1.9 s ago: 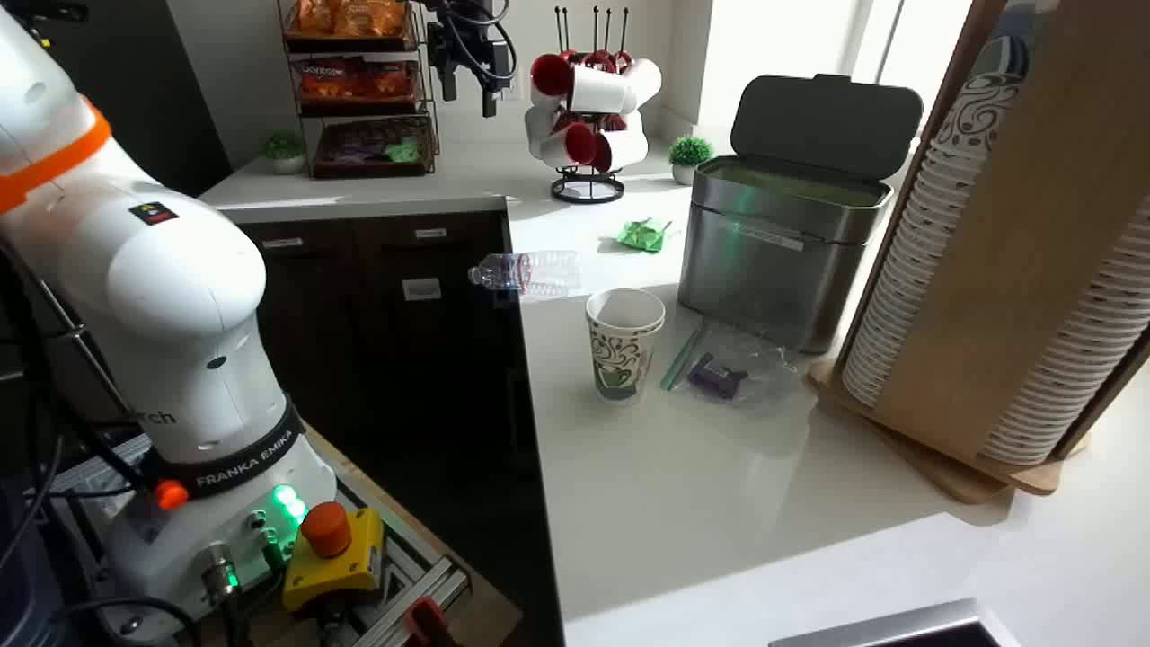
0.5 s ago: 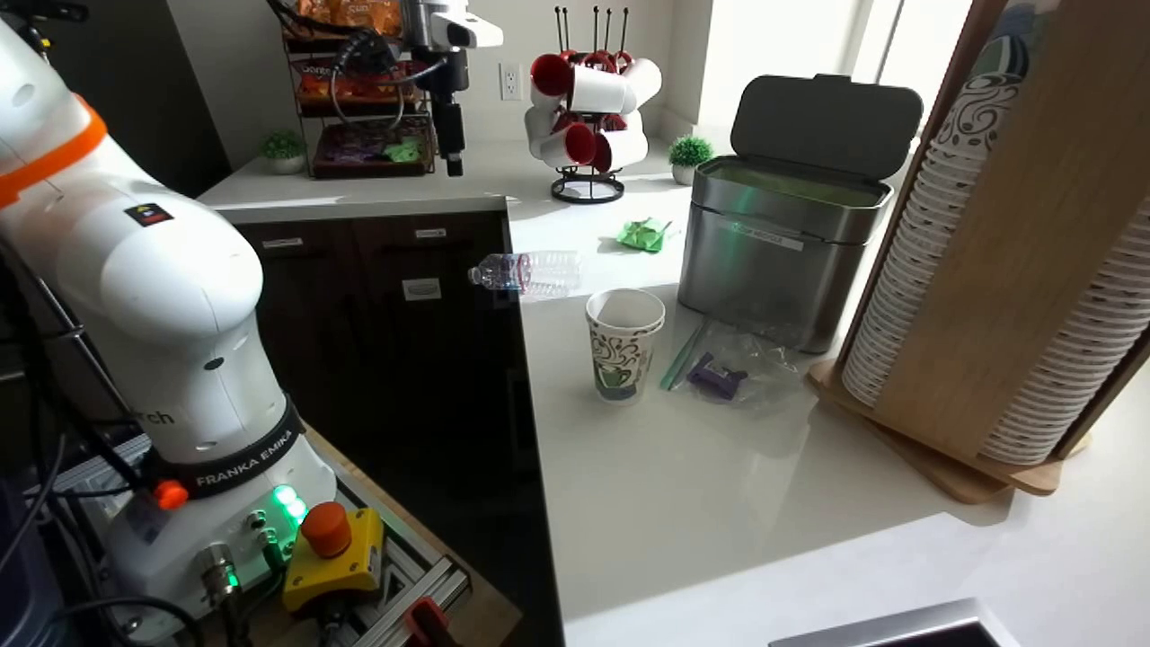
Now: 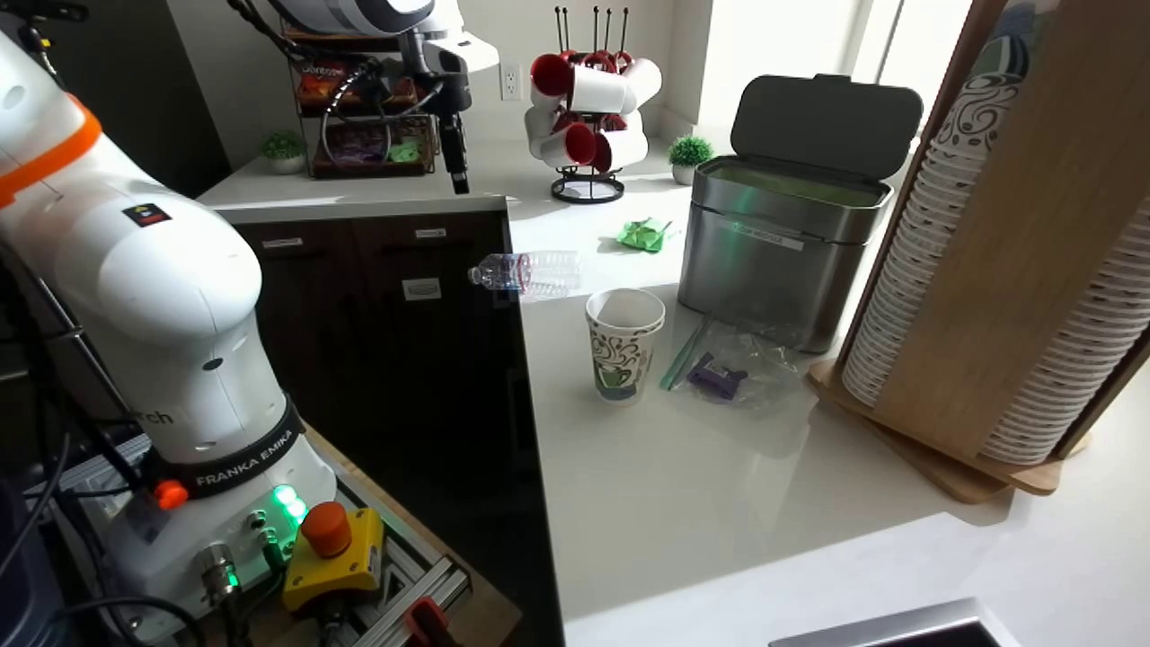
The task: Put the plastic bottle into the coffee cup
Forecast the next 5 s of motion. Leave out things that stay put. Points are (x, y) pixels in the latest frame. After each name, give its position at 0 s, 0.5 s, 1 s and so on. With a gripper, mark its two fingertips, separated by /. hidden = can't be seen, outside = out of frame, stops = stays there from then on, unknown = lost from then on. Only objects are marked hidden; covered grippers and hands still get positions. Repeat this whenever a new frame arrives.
gripper: (463, 192)/(461, 171) (463, 201)/(463, 180) (461, 229)/(465, 208) (453, 244)/(465, 225) (458, 255)/(471, 234) (459, 255)/(472, 234) (456, 273)/(470, 252) (460, 282)/(475, 262) (465, 289)/(480, 268) (467, 297)/(477, 283) (473, 295)/(478, 288)

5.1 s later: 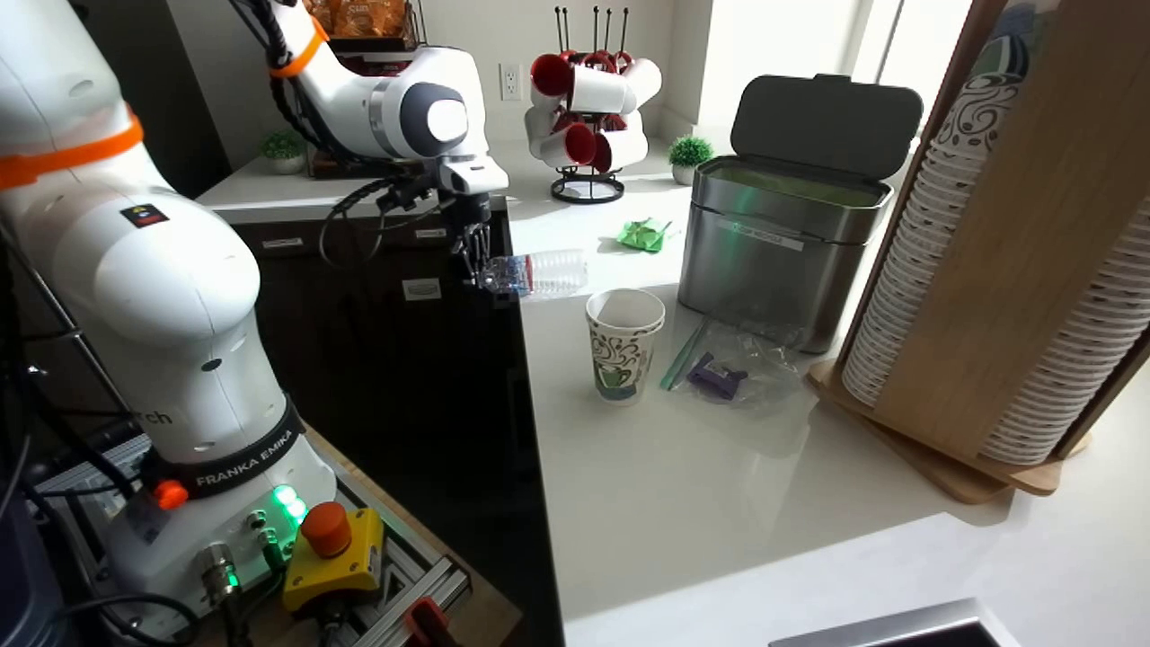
clear plastic bottle: (534, 273) (535, 257) (535, 238) (532, 206) (535, 178) (534, 166) (552, 167) (562, 180) (565, 204) (567, 224) (580, 236)
gripper: (474, 294)/(479, 287) (482, 273)/(486, 264) (464, 256)/(467, 248) (457, 215)/(460, 203) (449, 181)/(454, 166) (445, 145)/(455, 129) (471, 119)/(486, 103) (466, 113)/(485, 98) (476, 129)/(498, 115) (478, 140)/(502, 126) (491, 150)/(516, 136)

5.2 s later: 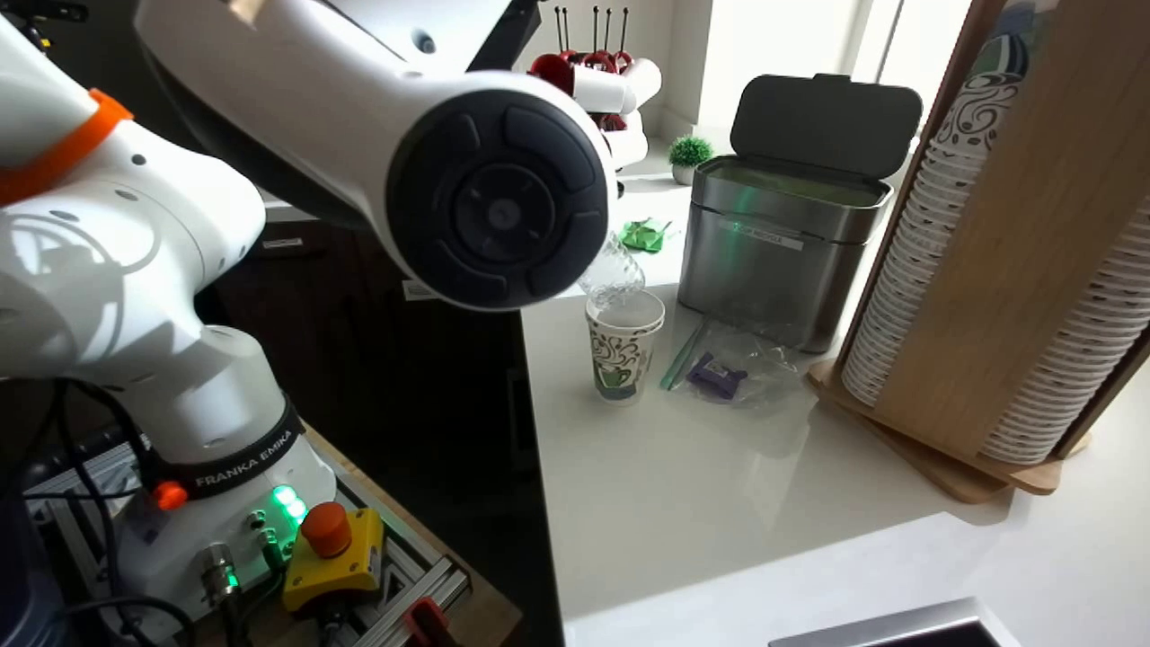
clear plastic bottle: (588, 239) (595, 246) (600, 254) (608, 265) (614, 275) stops
gripper: (498, 153)/(524, 139) (511, 157)/(537, 144) (515, 159)/(540, 147) (518, 167)/(544, 157) (508, 180)/(560, 162) (493, 180)/(572, 147) (467, 153)/(535, 103) (437, 138)/(495, 82) (441, 164)/(492, 107) (446, 169)/(492, 115) (443, 178)/(477, 130)

